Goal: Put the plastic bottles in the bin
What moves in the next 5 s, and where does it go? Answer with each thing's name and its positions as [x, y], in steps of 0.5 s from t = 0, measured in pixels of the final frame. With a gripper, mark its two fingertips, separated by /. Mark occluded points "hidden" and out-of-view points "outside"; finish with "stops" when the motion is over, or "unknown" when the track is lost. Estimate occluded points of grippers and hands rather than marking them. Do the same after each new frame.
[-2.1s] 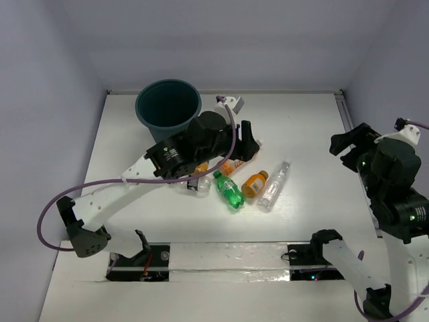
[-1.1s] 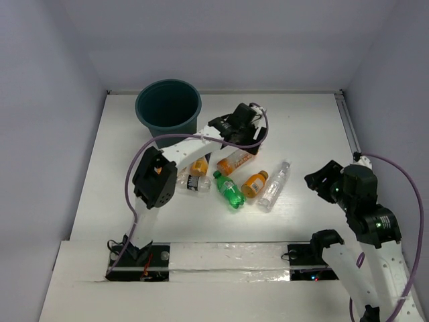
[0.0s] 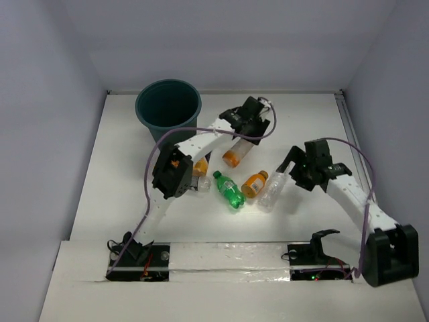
tall orange bottle with pale label: [241, 147] [204, 85] [155, 93] [177, 115] [179, 122] [180, 120] [181, 119] [178, 125] stops
tall clear bottle: [274, 188] [277, 182] [285, 164] [251, 101] [209, 79] hidden [163, 124] [162, 124] [162, 125] [162, 125] hidden
orange bottle with blue label: [203, 154] [203, 154] [203, 154] [203, 154] [203, 154] [203, 154] [203, 154] [204, 154] [209, 153] [206, 125] [185, 69]
robot's left gripper: [249, 135]/[258, 140] [179, 46]/[192, 45] [148, 78]/[158, 74] [142, 73]/[162, 64] [148, 94]/[155, 92] [191, 138]/[199, 138] [200, 154]/[217, 156] [201, 143]/[218, 146] [205, 146]/[221, 150] [217, 130]/[228, 132] [167, 50]/[182, 46]
robot's right gripper: [277, 170]/[295, 182] [271, 169]/[285, 178] [285, 146]/[297, 155] [250, 80]/[263, 88] [182, 59]/[200, 65] [198, 71]/[202, 72] [259, 136]/[259, 136] [270, 143]/[276, 144] [270, 152]/[279, 153] [259, 170]/[278, 177] [251, 182]/[270, 190]

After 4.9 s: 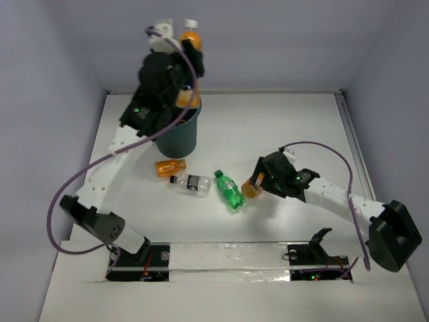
tall clear bottle: hidden [162, 125] [156, 118] [157, 116] [157, 116] [158, 116] [158, 116] [158, 116] [158, 116] [158, 116] hidden
orange bottle with blue label: [190, 66] [156, 89] [172, 107] stops
short orange bottle with barcode label: [255, 184] [258, 181] [256, 154] [206, 83] [175, 99] [160, 120] stops
clear bottle with black label: [192, 182] [192, 182] [192, 182] [192, 182] [192, 182] [192, 182] [192, 182] [192, 182] [196, 169] [199, 140] [154, 92]
green bottle: [230, 190] [230, 190] [230, 190] [230, 190] [230, 190] [230, 190] [230, 190] [230, 190] [231, 187] [235, 179] [235, 143]
robot's left gripper: [186, 56]/[201, 54] [147, 81]/[165, 75] [149, 83]/[168, 77] [159, 150]/[162, 148] [168, 188]/[181, 171] [181, 198]/[194, 179] [180, 195]/[193, 176] [184, 192]/[194, 173] [200, 191]/[207, 182] [194, 142]/[201, 132] [145, 88]/[157, 80]
robot's right gripper: [251, 181]/[271, 189] [247, 182]/[264, 189] [248, 153]/[262, 159] [202, 73]/[216, 77] [162, 90]/[182, 92] [203, 113]/[205, 113] [228, 172]/[247, 169] [226, 190]/[244, 186] [223, 197]/[241, 192] [229, 191]/[241, 189] [228, 156]/[241, 154]

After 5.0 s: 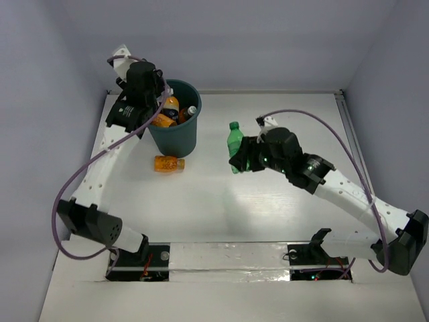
clear bottle with black label: [153, 91] [164, 107] [164, 108] [160, 112] stops
green bottle: [238, 148] [202, 77] [180, 81] [182, 102] stops
short orange patterned bottle: [169, 164] [169, 164] [169, 164] [169, 164] [169, 164] [169, 164] [169, 164] [170, 162] [174, 156] [154, 61] [157, 97]
robot's left gripper: [145, 87]/[156, 79] [139, 93]/[166, 85] [128, 90]/[152, 81] [147, 155]/[163, 145] [158, 185]/[173, 168] [162, 178]/[167, 157] [161, 176]/[164, 156] [157, 172]/[161, 160] [161, 159]/[169, 150] [135, 64]/[148, 54] [139, 87]/[152, 82]
robot's right gripper: [230, 161]/[242, 159] [194, 90]/[208, 91] [173, 92]/[186, 93] [175, 104]/[196, 101] [190, 96]/[195, 96] [224, 134]/[232, 132] [234, 155]/[241, 152] [234, 156]/[242, 153] [235, 148]/[243, 146] [239, 144]/[247, 143] [245, 144]/[253, 142]

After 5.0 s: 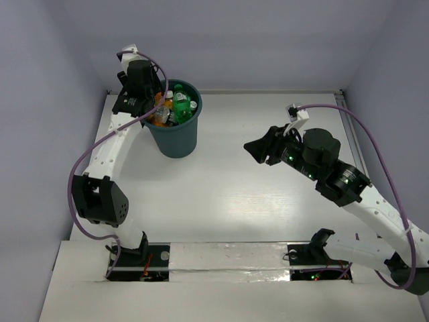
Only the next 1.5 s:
robot's left gripper: [139, 87]/[152, 82] [135, 96]/[162, 87] [111, 80]/[141, 65] unknown
robot's right gripper: [245, 144]/[253, 142] [240, 143]/[249, 141] [268, 120]/[291, 118] unknown

